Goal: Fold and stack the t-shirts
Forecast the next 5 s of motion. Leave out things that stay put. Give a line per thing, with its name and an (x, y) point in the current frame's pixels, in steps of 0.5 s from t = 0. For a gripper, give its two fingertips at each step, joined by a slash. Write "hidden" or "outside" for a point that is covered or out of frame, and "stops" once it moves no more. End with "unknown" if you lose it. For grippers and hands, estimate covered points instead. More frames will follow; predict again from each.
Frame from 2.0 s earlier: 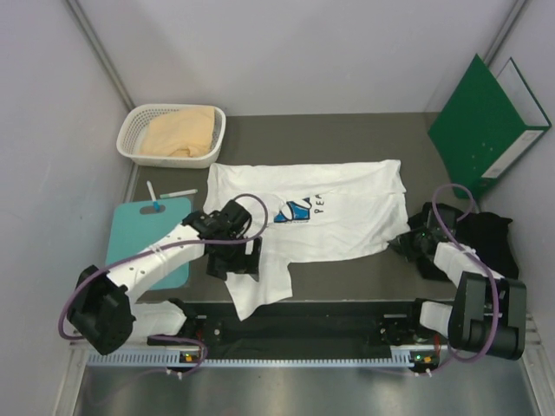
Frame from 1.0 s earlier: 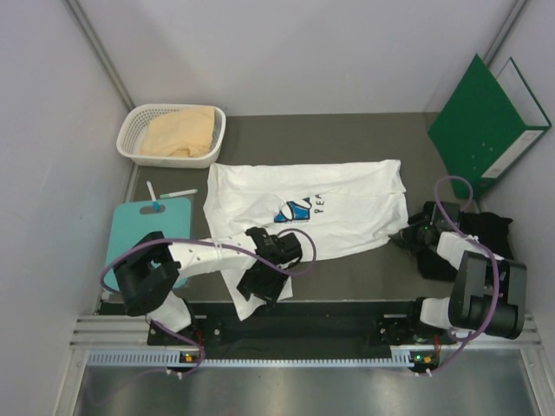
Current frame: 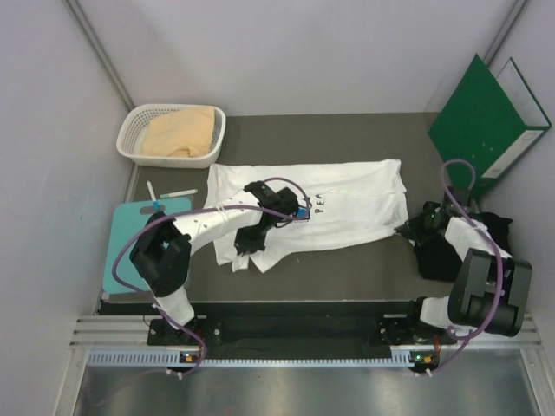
white t-shirt with blue print: (301, 210) (301, 197) (305, 194) stops
robot's left gripper: (240, 253)/(240, 253) (232, 215)/(232, 215) (233, 190)/(233, 190) (230, 181)/(230, 181) (215, 168)/(239, 175) (233, 180)/(234, 180) (253, 197)/(253, 197) (259, 183)/(259, 183) (270, 169)/(270, 169) (240, 180)/(240, 180) (251, 188)/(251, 188)
robot's right gripper: (398, 230)/(398, 230) (398, 203)/(398, 204) (382, 186)/(383, 186) (374, 176)/(394, 192) (378, 178)/(401, 192) (389, 170)/(414, 182) (387, 174)/(411, 187) (386, 175)/(410, 188) (385, 178)/(409, 191) stops

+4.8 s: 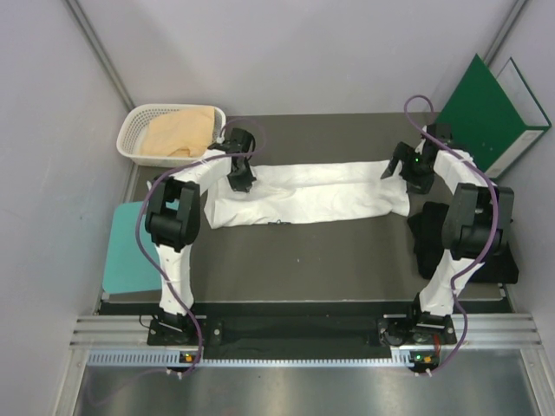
white t-shirt with blue print: (305, 193) (305, 193) (305, 193) (305, 193) (305, 193) (304, 193) (301, 198) (314, 201) (318, 201) stops
robot's left gripper: (247, 190)/(247, 190) (258, 183)/(258, 183) (277, 164)/(277, 164) (273, 152)/(273, 152) (248, 197)/(248, 197) (231, 221)/(233, 220) (222, 233)/(237, 226) (240, 188)/(254, 182) (244, 180)/(264, 173) (270, 228)/(292, 218) (294, 234)/(316, 224)
robot's right gripper: (383, 178)/(407, 191) (383, 178)/(407, 191) (384, 179)/(408, 192) (388, 180)/(412, 192) (390, 179)/(414, 191) (377, 184)/(381, 186) (373, 200)/(374, 201) (371, 241)/(372, 242) (363, 232)/(388, 245) (366, 218)/(392, 228) (375, 234)/(379, 236)

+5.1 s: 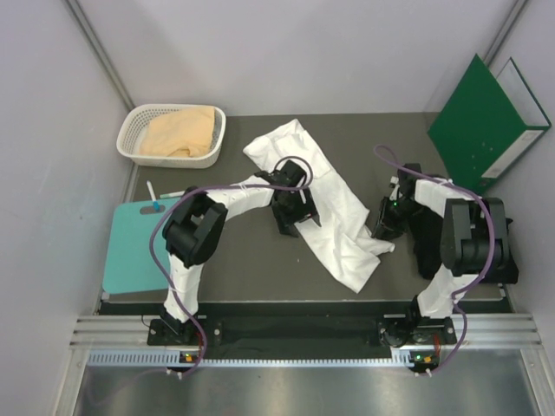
white t-shirt with blue print: (317, 204) (317, 206) (312, 207) (304, 214) (304, 214) (304, 214) (304, 214) (320, 205) (323, 203) stops
robot's left gripper: (298, 236)/(320, 225) (297, 222)/(297, 222) (287, 222)/(287, 222) (245, 232)/(272, 227) (234, 194)/(258, 183) (233, 184)/(255, 172) (236, 178)/(259, 164) (259, 206)/(284, 195) (268, 246)/(293, 236) (284, 278)/(304, 269) (293, 281)/(304, 275)
robot's right gripper: (373, 237)/(380, 240) (378, 250)/(382, 251) (372, 249)/(392, 256) (362, 217)/(385, 226) (336, 168)/(354, 179) (305, 152)/(319, 161) (306, 163)/(306, 163) (340, 152)/(341, 153) (354, 164)/(375, 177) (349, 248)/(363, 263) (355, 272)/(368, 284)

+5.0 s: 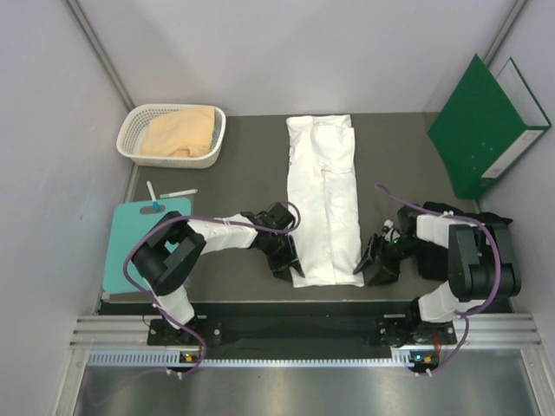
white t-shirt with blue print: (324, 202) (324, 196) (323, 187) (323, 174) (323, 168) (323, 168) (322, 169) (322, 175) (323, 180) (324, 170) (324, 164)
robot's left gripper: (294, 280)/(304, 276) (300, 271)/(300, 271) (300, 226)/(300, 226) (299, 187)/(299, 187) (281, 179)/(303, 165) (275, 216)/(298, 204) (288, 220)/(303, 212) (293, 220)/(293, 220) (297, 226)/(297, 226) (295, 173)/(295, 173) (294, 152)/(294, 152)
robot's right gripper: (355, 273)/(368, 284) (360, 272)/(360, 272) (357, 226)/(357, 226) (352, 187)/(352, 187) (344, 165)/(359, 175) (352, 200)/(369, 211) (347, 211)/(357, 222) (352, 221)/(352, 221) (360, 218)/(360, 219) (360, 166)/(361, 166) (351, 145)/(352, 146)

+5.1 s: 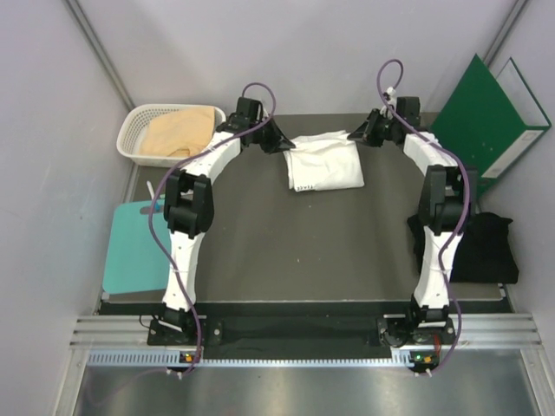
robot's left gripper: (293, 147)/(293, 147) (274, 157)/(287, 140) (283, 164)/(297, 149) (297, 149)/(297, 149) (289, 153)/(299, 143) (278, 153)/(291, 145) (289, 155)/(289, 155) (293, 140)/(293, 140) (291, 143)/(293, 140) (263, 139)/(278, 125) (317, 155)/(317, 155)
robot's right gripper: (348, 138)/(349, 138) (345, 134)/(361, 148) (346, 162)/(364, 176) (347, 170)/(365, 184) (359, 172)/(377, 187) stops

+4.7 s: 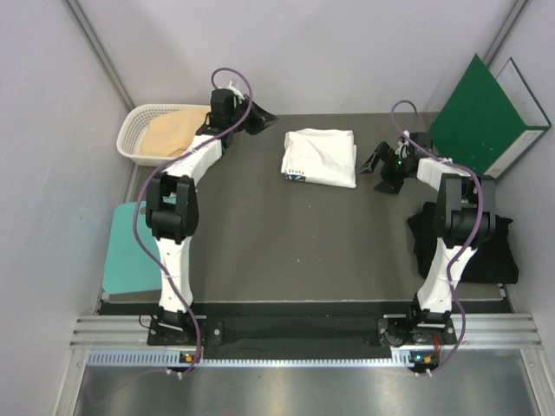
white t-shirt with blue print: (320, 157) (320, 159) (318, 159) (312, 161) (310, 183) (310, 195) stops
folded black t-shirt: (464, 245) (464, 245) (464, 245) (464, 245) (464, 245) (464, 245) (464, 245) (464, 245) (458, 242) (431, 233) (399, 223)
robot's left gripper: (278, 120)/(278, 120) (323, 173)/(323, 173) (318, 179)/(318, 179) (291, 164)/(307, 152) (272, 161)/(292, 150) (263, 176)/(285, 166) (258, 203)/(280, 195) (258, 206)/(280, 200) (259, 208)/(280, 201) (255, 208)/(277, 201) (249, 211)/(273, 204)
robot's right gripper: (358, 172)/(375, 188) (357, 173)/(374, 188) (354, 173)/(370, 188) (327, 178)/(331, 181) (325, 208)/(327, 209) (355, 189)/(386, 191) (394, 226)/(425, 221) (411, 244)/(431, 233) (439, 240)/(440, 240) (394, 231)/(395, 231) (368, 226)/(369, 225)

